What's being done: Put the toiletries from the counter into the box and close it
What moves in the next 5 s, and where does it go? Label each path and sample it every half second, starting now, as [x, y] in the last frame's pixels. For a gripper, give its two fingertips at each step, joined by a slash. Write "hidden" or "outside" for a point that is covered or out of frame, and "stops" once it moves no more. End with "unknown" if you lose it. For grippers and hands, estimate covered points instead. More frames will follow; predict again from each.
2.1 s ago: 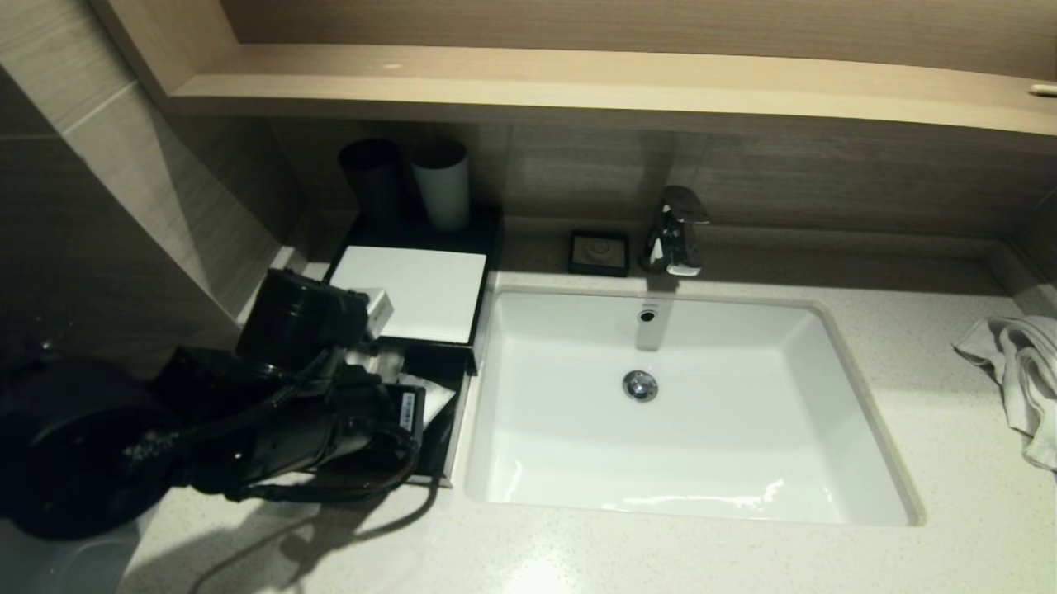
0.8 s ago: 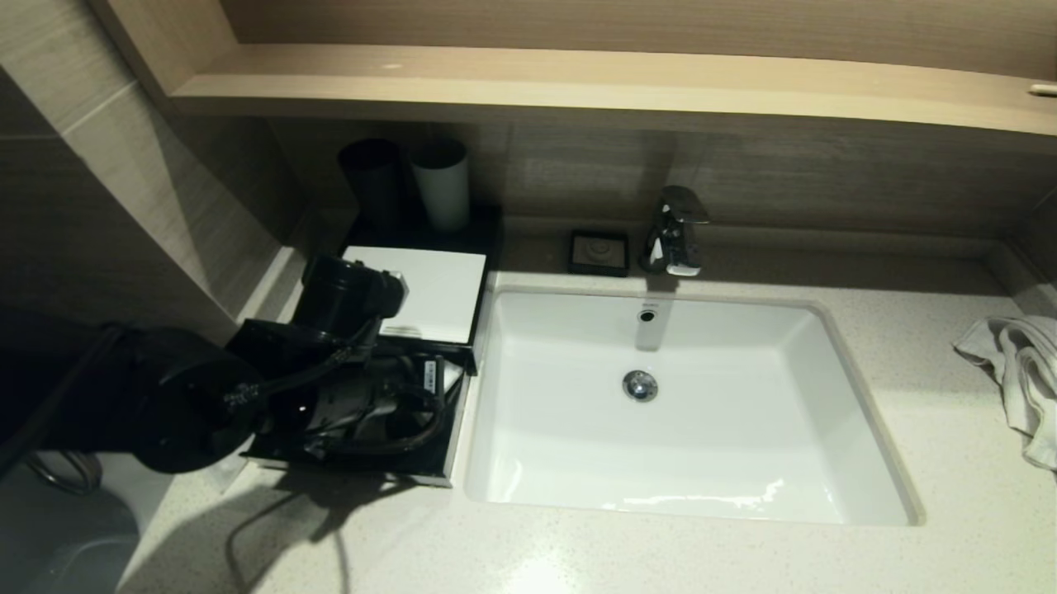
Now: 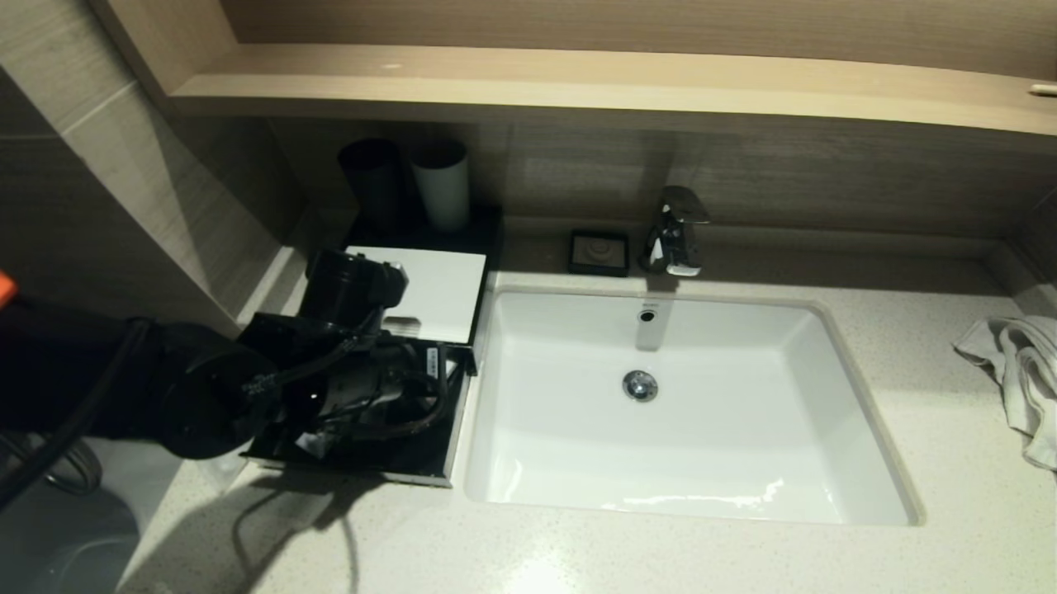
robot's left gripper: [427, 363]/[429, 363] [428, 362]/[429, 362] [418, 353]/[446, 352] [397, 352]/[453, 351] [360, 364]/[437, 364] [321, 354]/[354, 352] [240, 352]/[243, 352] [168, 414]/[170, 413] [166, 463]/[168, 462] [145, 484]/[191, 479] [127, 496]/[219, 485]

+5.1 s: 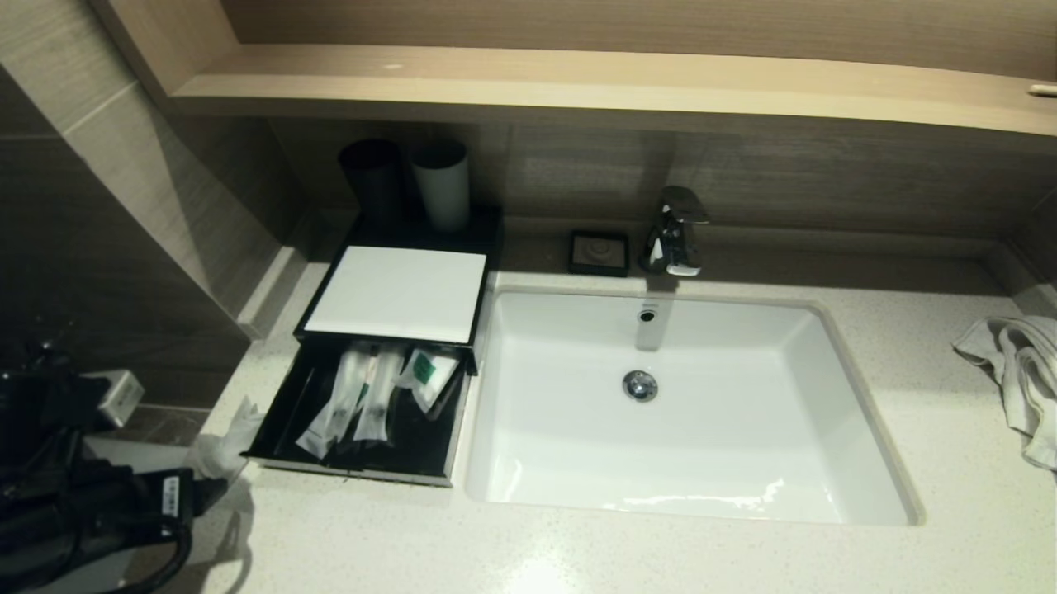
robot's left gripper: [123, 497]/[219, 484] [109, 490]/[219, 472] [131, 471]/[239, 454] [146, 460]/[250, 444] [153, 456]/[255, 440] [168, 465]/[248, 452] [205, 460]/[208, 459] [203, 458]/[205, 458] [192, 444]/[195, 444] [186, 428]/[188, 426] [176, 448]/[184, 441]

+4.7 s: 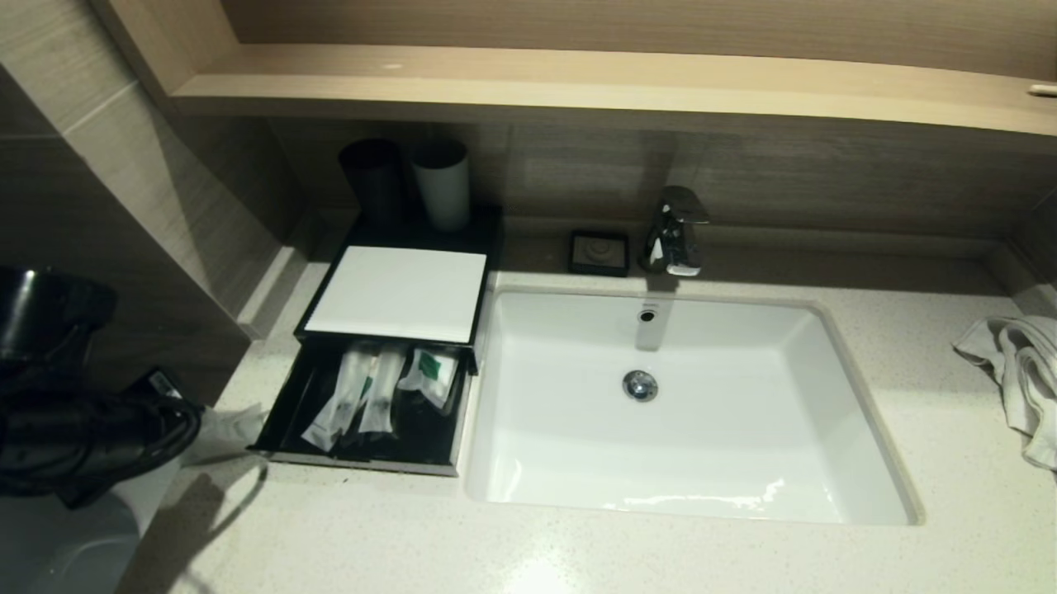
translucent white toiletry packet: [221, 436] [223, 434] [225, 427] [227, 423] [230, 419] [233, 416] [233, 417] [239, 428] [228, 408] [212, 376] [281, 375]
robot's left gripper: [179, 432]/[181, 430] [174, 465]/[202, 438] [172, 470]/[229, 404] [173, 466]/[238, 390] [184, 472]/[251, 393] [188, 477]/[256, 397] [204, 460]/[243, 414] [222, 442]/[225, 439] [203, 417]/[205, 414] [187, 369]/[189, 366] [273, 368]/[276, 366]

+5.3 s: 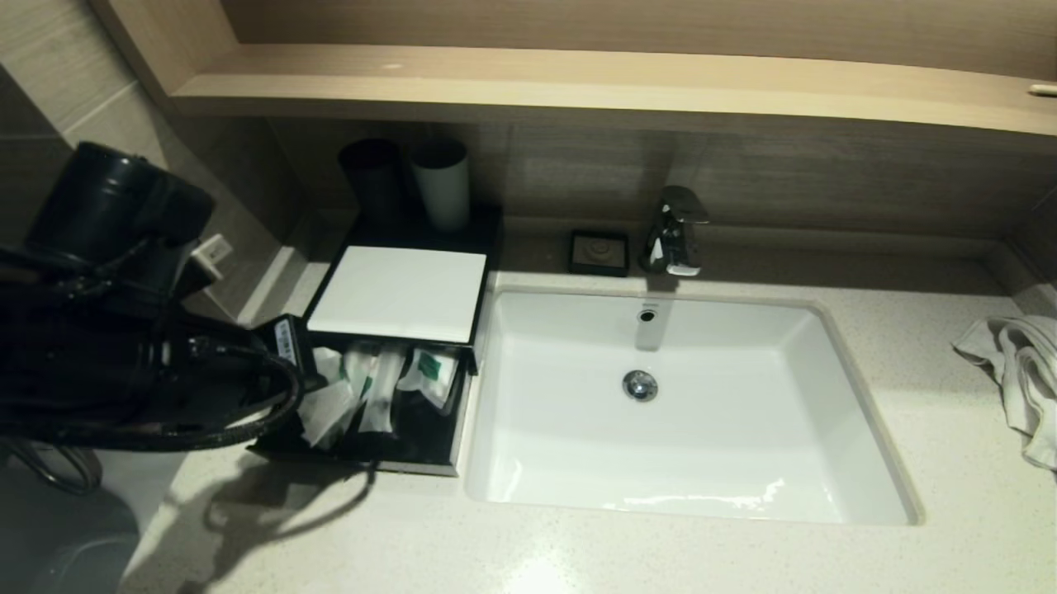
translucent white toiletry packet: [327, 398] [379, 407] [396, 422] [404, 419] [412, 416] [415, 410] [417, 405] stops
robot's left gripper: [316, 384]/[319, 383] [371, 397]/[374, 396] [387, 408]/[390, 407] [392, 416]/[394, 415] [407, 416]/[410, 415] [408, 414]/[411, 413] [409, 411]/[412, 410] [403, 408]/[415, 403] [381, 410]/[437, 383] [363, 399]/[429, 368] [377, 386]/[379, 385]

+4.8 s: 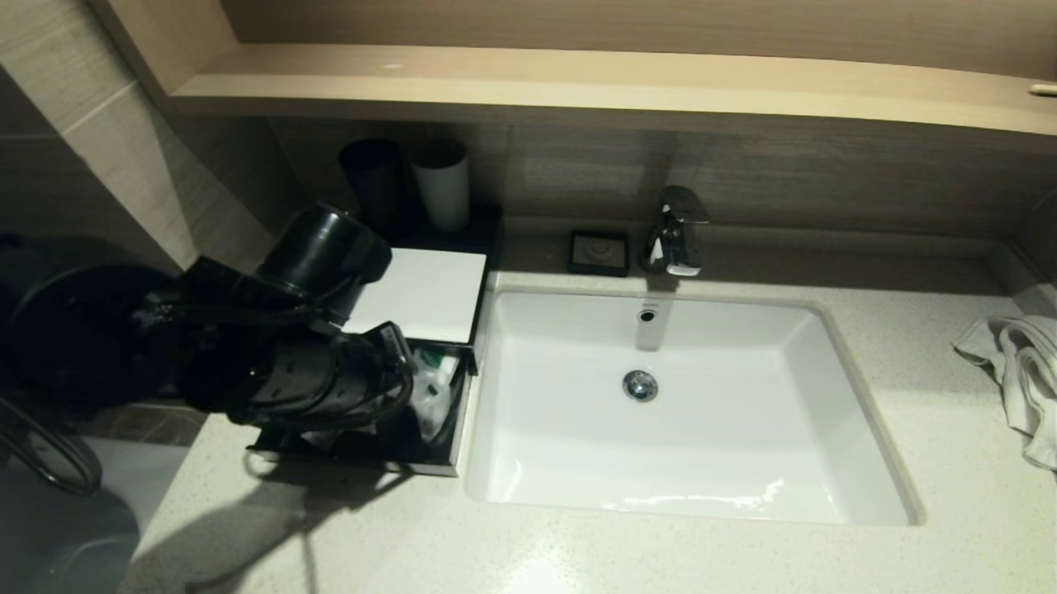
robot's left gripper: [366, 389]/[404, 372] [367, 396]/[369, 395] [354, 426]/[357, 426] [347, 447]/[350, 447] [341, 468]/[343, 468] [339, 486]/[341, 486] [338, 493]/[341, 493] [341, 496]/[343, 496] [355, 484]/[357, 484] [357, 473]/[359, 473] [360, 455]/[363, 455]

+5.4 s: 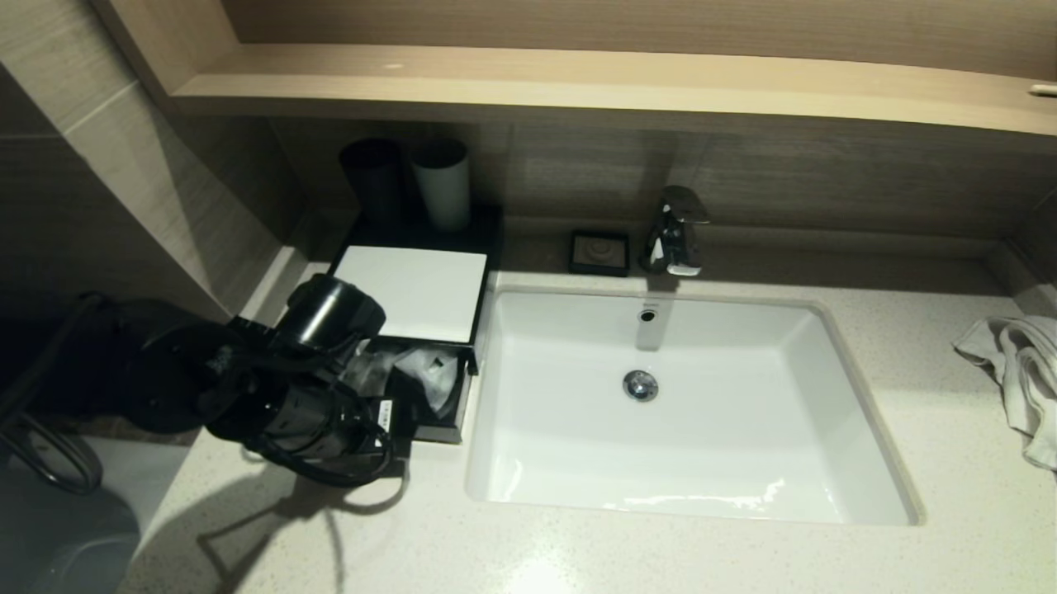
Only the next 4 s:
translucent white toiletry packet: [428, 375] [432, 362] [435, 352] [438, 343] hidden hidden hidden hidden hidden
black box drawer: [377, 376] [382, 362] [387, 351] [391, 339] [394, 330] [397, 325] stops
robot's left gripper: [369, 437]/[372, 437] [377, 421]/[379, 421] [384, 410]/[386, 409] [386, 393]/[389, 393] [391, 382]/[393, 382] [392, 374]/[394, 374] [393, 360]/[395, 360] [384, 357]/[386, 357] [349, 382]/[352, 382]

